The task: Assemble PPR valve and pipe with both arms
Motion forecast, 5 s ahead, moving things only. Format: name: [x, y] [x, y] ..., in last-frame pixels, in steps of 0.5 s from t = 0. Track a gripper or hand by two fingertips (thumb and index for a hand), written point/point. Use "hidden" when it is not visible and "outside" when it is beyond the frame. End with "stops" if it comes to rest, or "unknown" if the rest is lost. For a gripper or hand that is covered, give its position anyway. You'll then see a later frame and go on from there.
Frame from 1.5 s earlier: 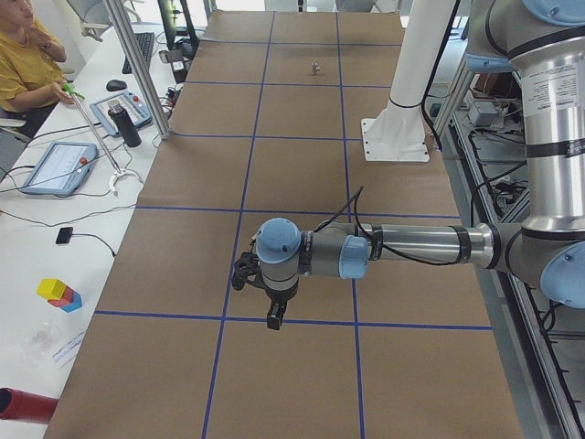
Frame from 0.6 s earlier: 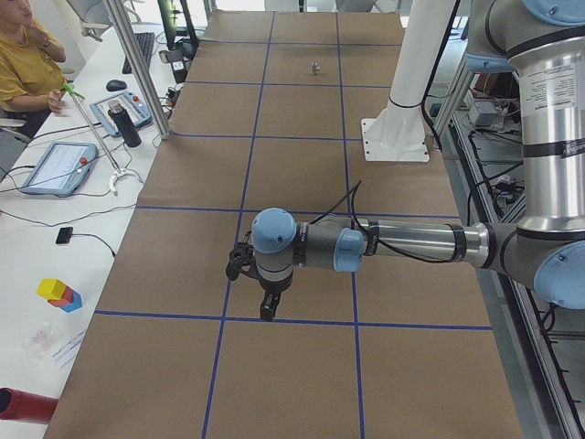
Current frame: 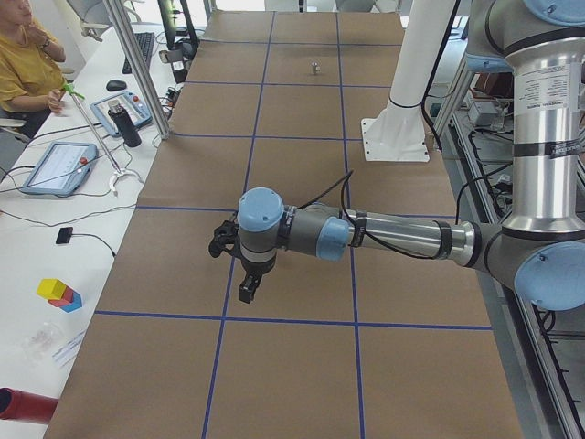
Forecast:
white PPR valve: hidden hidden [263, 241] [263, 241] [263, 241] [263, 241] [263, 241] [263, 241] [265, 226] [268, 199] [272, 173]
hand on the right: [27, 32]/[22, 26] [41, 33]/[41, 30] [55, 35]/[60, 35] [61, 36]/[68, 38] [59, 36]/[68, 39] [59, 36]/[68, 40] [60, 38]/[69, 41] [52, 36]/[59, 39] [39, 32]/[43, 34] [33, 31]/[33, 30] [27, 29]/[24, 25]
robot's left gripper: [248, 296]/[263, 267] [227, 271]/[245, 245] [237, 249]/[252, 224] [250, 245]/[260, 222] [258, 244]/[267, 223] [261, 248]/[270, 227] [259, 248]/[268, 228] [260, 247]/[268, 232] [263, 242]/[267, 232] [257, 221]/[262, 212] [265, 184]/[267, 175]

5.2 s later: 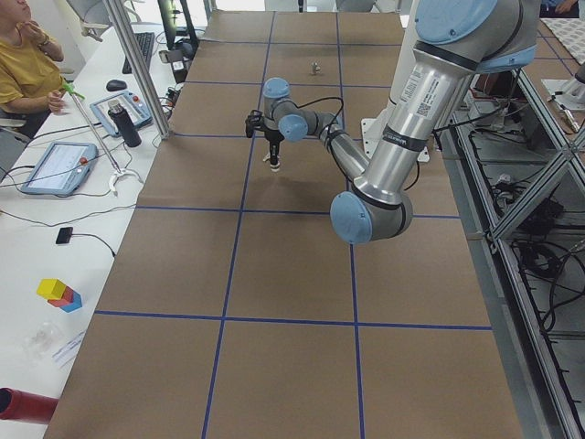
white PPR valve: [273, 160] [275, 149] [278, 139] [280, 128] stops
hand on the left: [62, 92]/[64, 103] [62, 92]/[64, 103] [62, 92]/[64, 103] [62, 92]/[64, 103] [62, 92]/[64, 103] [62, 92]/[64, 103] [62, 92]/[64, 103] [62, 92]/[64, 103] [62, 92]/[64, 103] [61, 91]/[63, 102] [29, 39]/[26, 35]
hand on the right: [24, 28]/[19, 23] [24, 29]/[19, 23] [24, 30]/[20, 23] [25, 30]/[20, 24] [25, 30]/[21, 24] [26, 30]/[22, 24] [30, 32]/[27, 24] [36, 34]/[33, 27] [52, 40]/[51, 37] [76, 48]/[80, 52] [84, 63]/[89, 67]
robot's left gripper: [273, 166]/[274, 158] [278, 138]/[277, 130] [278, 130]/[276, 124] [281, 132]/[279, 126] [282, 132]/[279, 119] [278, 127]/[278, 113] [272, 139]/[277, 124] [246, 178]/[259, 161] [235, 239]/[250, 217] [226, 306]/[244, 276] [231, 314]/[249, 282]
robot's right gripper: [302, 13]/[302, 6] [302, 13]/[302, 6] [302, 13]/[302, 6] [302, 13]/[302, 6] [302, 13]/[302, 6] [301, 13]/[302, 6] [297, 12]/[296, 5] [294, 9]/[291, 2] [292, 12]/[288, 6] [294, 16]/[289, 10] [299, 30]/[295, 23]

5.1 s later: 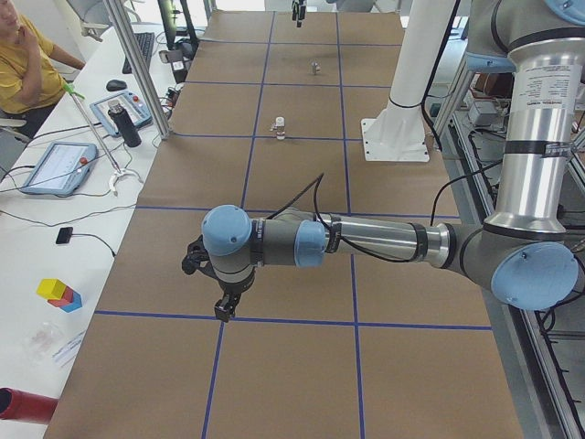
small metal pipe fitting: [315, 68] [315, 68] [315, 68] [315, 68] [315, 68] [315, 68] [312, 69] [306, 72] [293, 77] [280, 83] [281, 100]
hand on the left: [22, 27]/[18, 21] [20, 23]/[16, 17] [19, 18]/[14, 12] stops
hand on the right: [86, 66]/[90, 69] [82, 68]/[85, 72] [79, 70]/[80, 75] stops
robot's left gripper: [232, 314]/[249, 282] [231, 313]/[249, 281] [231, 312]/[249, 281] [231, 312]/[249, 281] [231, 312]/[249, 281] [231, 312]/[249, 281] [231, 313]/[249, 281] [237, 318]/[252, 284] [246, 320]/[255, 285] [246, 315]/[255, 281] [248, 315]/[257, 281]
robot's right gripper: [301, 34]/[297, 27] [305, 53]/[302, 45] [310, 65]/[308, 57] [314, 69]/[311, 62] [315, 70]/[312, 64] [315, 69]/[314, 65] [314, 69]/[313, 66] [302, 71]/[301, 68] [284, 75]/[284, 72] [279, 82]/[279, 79] [281, 100]/[282, 96]

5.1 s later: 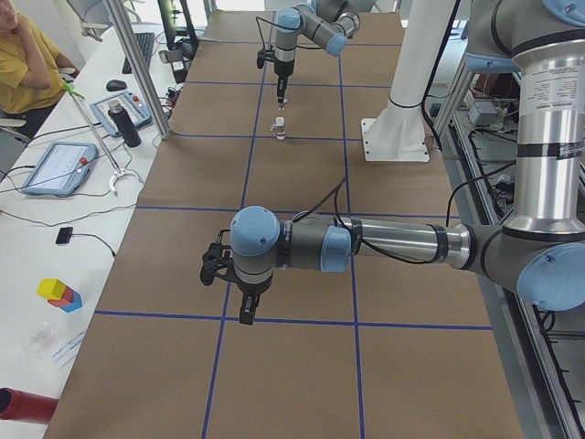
small metal pipe fitting: [282, 103] [281, 106] [280, 109] [280, 112] [280, 113] stops
hand on the left: [18, 18]/[13, 13] [18, 17]/[14, 11] [18, 15]/[16, 9] [18, 14]/[17, 6] [30, 20]/[31, 13] [42, 26]/[44, 21] [54, 32]/[58, 28] [55, 33]/[59, 29] [56, 32]/[59, 29] [55, 29]/[59, 25] [55, 25]/[59, 21]
robot's right gripper: [280, 103]/[281, 99] [278, 111]/[279, 106] [277, 111]/[278, 107] [278, 112]/[279, 108] [279, 113]/[280, 109] [279, 114]/[280, 109] [279, 115]/[280, 110] [280, 116]/[280, 112] [280, 119]/[281, 111] [274, 115]/[276, 101] [257, 88]/[259, 76]

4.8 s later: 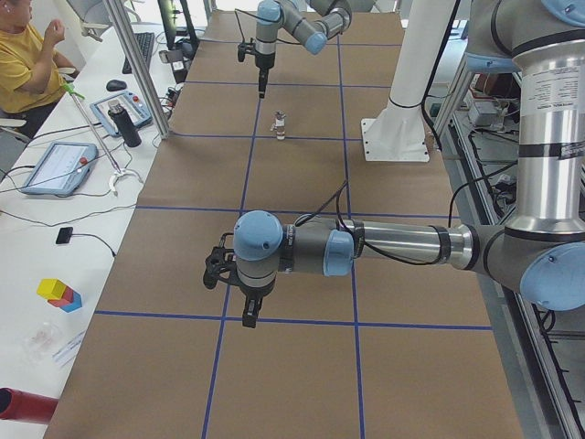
hand on the left: [54, 24]/[58, 20] [57, 26]/[61, 23] [60, 28]/[64, 25] [64, 33]/[69, 30] [74, 43]/[80, 40] [84, 53]/[90, 51] [61, 46]/[63, 42] [27, 32]/[25, 27] [15, 24]/[10, 18] stops
hand on the right: [77, 70]/[78, 76] [77, 70]/[78, 76] [77, 70]/[78, 76] [78, 68]/[79, 73] [81, 60]/[86, 63] [85, 52]/[93, 53] [86, 54]/[93, 56] [86, 60]/[90, 63] stops
robot's left gripper: [252, 319]/[260, 284] [257, 323]/[265, 288] [262, 331]/[269, 297] [268, 338]/[275, 303] stops
robot's right gripper: [263, 99]/[265, 87] [258, 62]/[256, 52] [263, 32]/[258, 23] [285, 14]/[280, 6] [299, 5]/outside stops

